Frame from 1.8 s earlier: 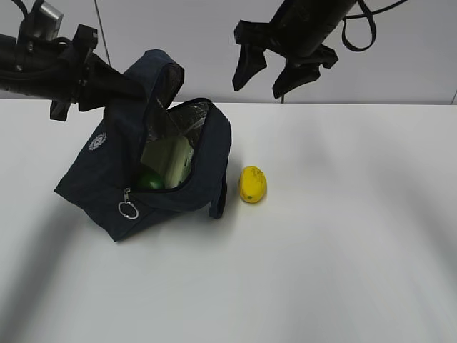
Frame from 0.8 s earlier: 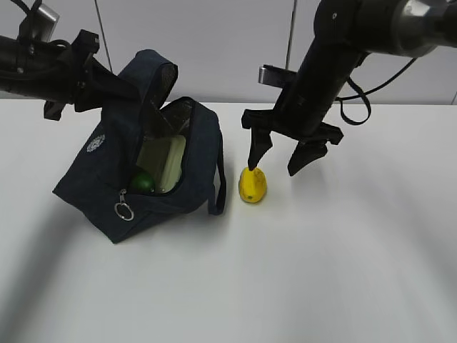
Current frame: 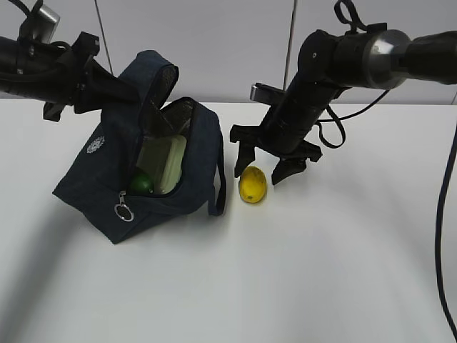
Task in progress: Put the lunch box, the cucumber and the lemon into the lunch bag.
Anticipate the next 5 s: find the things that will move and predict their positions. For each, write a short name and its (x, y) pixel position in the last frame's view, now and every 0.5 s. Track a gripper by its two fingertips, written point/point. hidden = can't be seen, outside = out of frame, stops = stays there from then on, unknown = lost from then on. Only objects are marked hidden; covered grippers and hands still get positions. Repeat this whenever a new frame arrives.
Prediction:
yellow lemon: (253, 184) (253, 184) (254, 185) (255, 186) (249, 164) (229, 139) (193, 108) (177, 116) (149, 156) stops
robot's right gripper: (238, 171)/(269, 178) (240, 178)/(268, 184) (241, 186)/(266, 192) (244, 189)/(264, 193) (258, 179)/(279, 181) (209, 140)/(228, 148) (173, 104)/(192, 116) (166, 114)/(185, 126) (159, 112)/(188, 131) (184, 123)/(213, 135) (210, 131)/(240, 137)

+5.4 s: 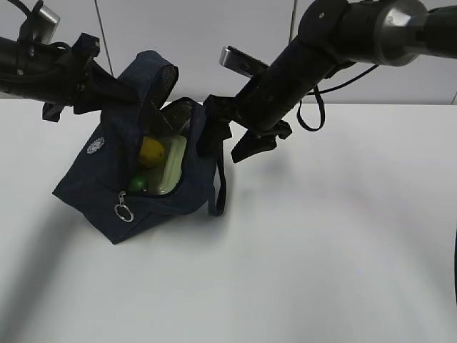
yellow lemon: (149, 152) (149, 152) (149, 152) (153, 154) (179, 131) (210, 139) (228, 143) hidden hidden hidden hidden
navy lunch bag: (142, 153) (142, 153) (142, 153) (147, 156) (189, 143) (219, 146) (238, 153) (242, 163) stops
pale green lunch box: (162, 165) (162, 165) (165, 165) (170, 167) (204, 153) (231, 155) (249, 159) (253, 164) hidden hidden hidden
green cucumber: (137, 183) (137, 183) (137, 183) (139, 187) (183, 175) hidden hidden hidden hidden hidden hidden
robot's left gripper: (140, 98)/(141, 97) (140, 98)/(141, 97) (140, 98)/(141, 98) (145, 100)/(145, 100) (178, 94)/(178, 93) (213, 92)/(213, 92) (226, 123)/(226, 122) (229, 128)/(230, 126) (223, 134)/(232, 110) (196, 114)/(200, 85) (173, 103)/(180, 82)
robot's right gripper: (201, 149)/(231, 156) (193, 143)/(222, 154) (202, 159)/(211, 163) (211, 159)/(211, 159) (247, 124)/(247, 124) (279, 97)/(279, 97) (285, 120)/(285, 120) (281, 127)/(281, 127) (266, 127)/(291, 125) (269, 99)/(296, 98) (270, 75)/(298, 74)

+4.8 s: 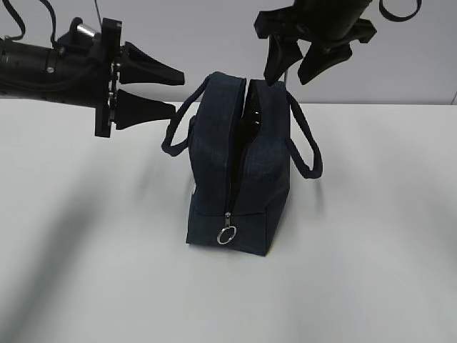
robot's left gripper: (182, 107)/(187, 80) (132, 123)/(145, 110) (60, 135)/(78, 130) (55, 134)/(74, 132) (56, 134)/(76, 131) (45, 122)/(65, 118) (39, 116)/(60, 111) stops
robot's right gripper: (269, 78)/(297, 78) (276, 58)/(305, 57) outside (352, 10)/(378, 6) (387, 152)/(410, 141) (381, 209)/(397, 198) (387, 281)/(401, 266) outside (431, 224)/(451, 218) (367, 270)/(383, 262) (298, 293)/(312, 281)

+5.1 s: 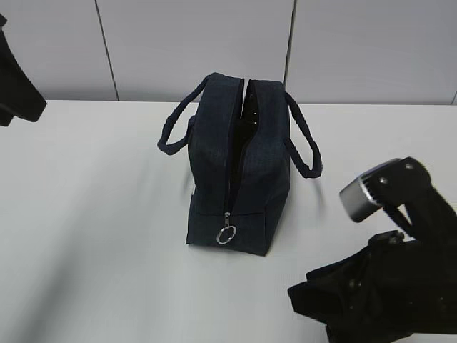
robot's left gripper: (38, 117)/(59, 111) (37, 117)/(58, 111) (31, 118)/(53, 113) (24, 119)/(46, 116) outside/(21, 122) (1, 111)/(23, 113) (7, 108)/(29, 109) (11, 106)/(32, 106) stops
robot's right gripper: (291, 302)/(305, 290) (268, 283)/(283, 273) (235, 276)/(253, 268) (212, 278)/(231, 272) (191, 267)/(210, 262) (186, 258)/(214, 251) (200, 247)/(228, 241) (195, 244)/(222, 238) (207, 241)/(233, 237) (212, 244)/(222, 243) (225, 234)/(225, 234)

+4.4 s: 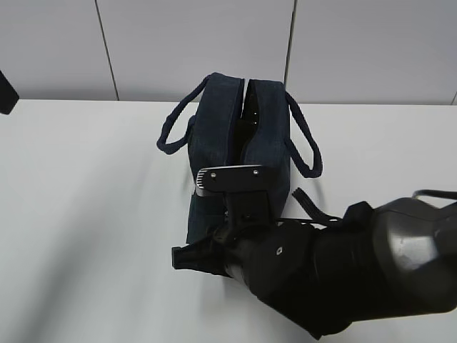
robot's right gripper: (212, 243)/(224, 242) (225, 237)/(225, 237) (224, 218)/(224, 218) (224, 232)/(231, 230) (209, 259)/(242, 253) (202, 260)/(234, 254) (208, 249)/(240, 245) (211, 237)/(242, 235) (213, 235)/(244, 234) (220, 235)/(237, 234) (227, 235)/(229, 235)

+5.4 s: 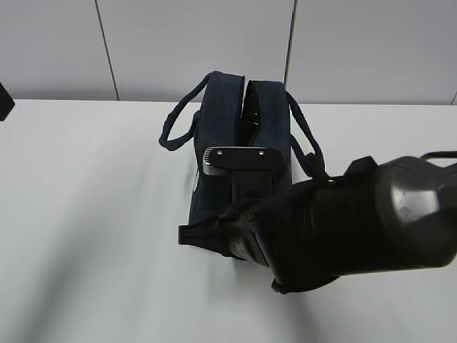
navy lunch bag: (241, 162) (243, 158) (244, 153) (244, 153) (243, 153) (243, 152) (242, 152) (240, 152) (240, 152) (238, 153) (236, 154)
robot's left gripper: (9, 111)/(29, 112) (7, 111)/(27, 112) (7, 111)/(27, 113) (8, 120)/(28, 122) (41, 168)/(58, 169) (91, 192)/(105, 196) (150, 199)/(162, 207) (178, 178)/(196, 191) (194, 182)/(211, 197) (208, 177)/(217, 184) (212, 181)/(213, 182)
robot's right gripper: (227, 231)/(227, 231) (224, 218)/(224, 218) (228, 207)/(228, 207) (233, 190)/(233, 190) (235, 175)/(235, 175) (235, 170)/(235, 170) (235, 170)/(235, 170) (229, 171)/(229, 171) (227, 167)/(227, 167) (225, 168)/(225, 168) (223, 165)/(223, 165)

